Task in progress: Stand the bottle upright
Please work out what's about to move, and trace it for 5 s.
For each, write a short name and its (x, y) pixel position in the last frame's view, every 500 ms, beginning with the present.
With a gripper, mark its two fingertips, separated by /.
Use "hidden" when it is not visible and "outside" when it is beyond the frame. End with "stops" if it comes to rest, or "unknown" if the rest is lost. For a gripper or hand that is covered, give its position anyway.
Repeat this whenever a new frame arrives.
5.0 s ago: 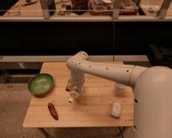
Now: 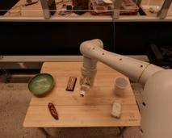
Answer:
clear plastic bottle with white cap: (86, 86) (86, 86) (87, 86) (87, 86) (88, 87) (88, 87) (88, 87) (89, 87) stops
robot's right gripper: (91, 86)/(80, 84) (90, 87)/(81, 85) (87, 86)/(86, 85) (90, 87)/(89, 84) (91, 87)/(90, 83) (94, 83)/(94, 82) (93, 84)/(94, 83) (91, 87)/(94, 80) stops

